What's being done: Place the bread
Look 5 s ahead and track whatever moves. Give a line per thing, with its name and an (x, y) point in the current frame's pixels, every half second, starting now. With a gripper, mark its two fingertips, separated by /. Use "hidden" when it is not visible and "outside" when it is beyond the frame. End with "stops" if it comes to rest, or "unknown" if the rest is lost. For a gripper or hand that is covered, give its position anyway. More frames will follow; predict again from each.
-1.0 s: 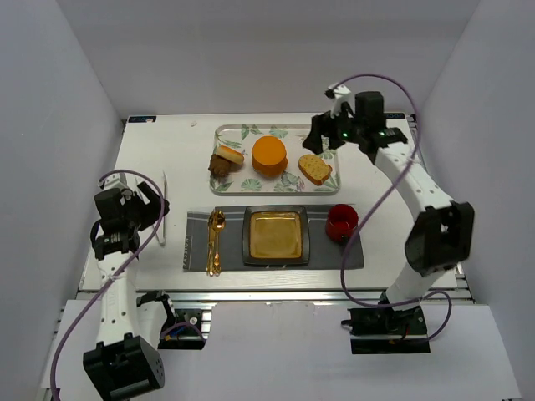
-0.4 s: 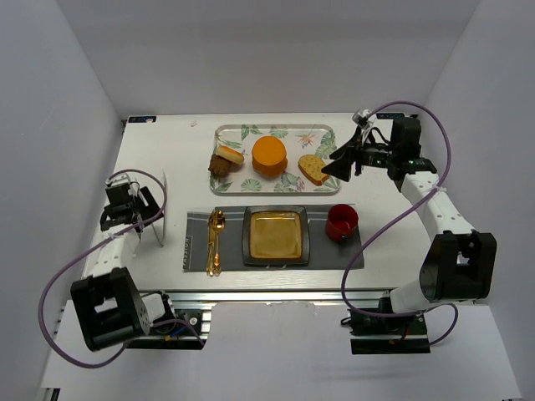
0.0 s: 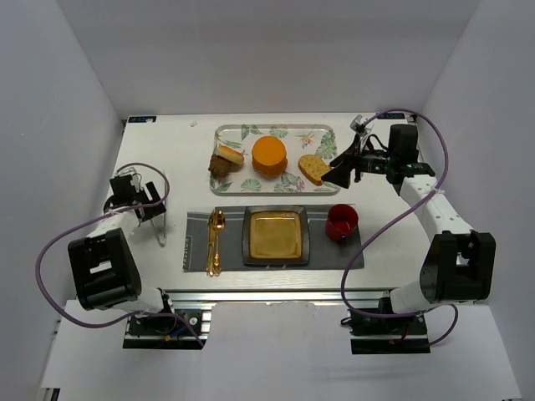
metal tongs: (156, 208) (161, 207) (164, 205) (164, 199) (195, 167) (237, 165) (278, 162) (292, 167) (290, 173) (291, 174) (283, 174)
robot's left gripper: (138, 218)/(160, 209) (147, 215)/(168, 208) (154, 215)/(174, 209) (157, 220)/(161, 218) (209, 177)/(219, 175) (266, 175)/(276, 173) (282, 169)/(293, 166) (283, 177)/(296, 174) (284, 182)/(293, 180) (292, 182)/(296, 181) (280, 179)/(285, 178)
robot's right gripper: (321, 177)/(329, 164) (321, 177)/(329, 164) (321, 177)/(329, 165) (321, 177)/(329, 165) (329, 173)/(338, 162) (342, 166)/(352, 155) stops

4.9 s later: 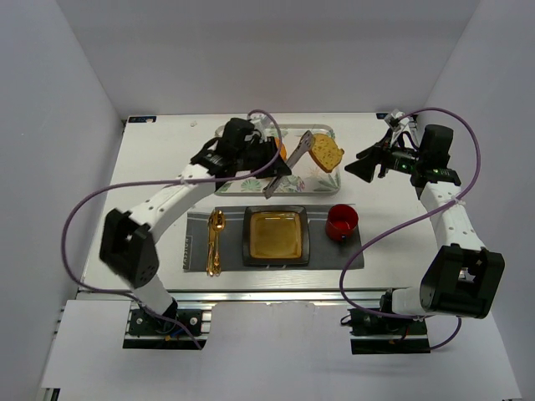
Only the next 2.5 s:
slice of bread: (325, 152) (292, 215) (280, 233) stops
metal tongs: (289, 164) (254, 222) (244, 238) (228, 207) (165, 191) (156, 198)
robot's left gripper: (286, 173)/(291, 172) (251, 231)/(256, 231) (235, 245)/(247, 245) (225, 214)/(234, 213) (164, 196)/(172, 192) (150, 205)/(162, 200)

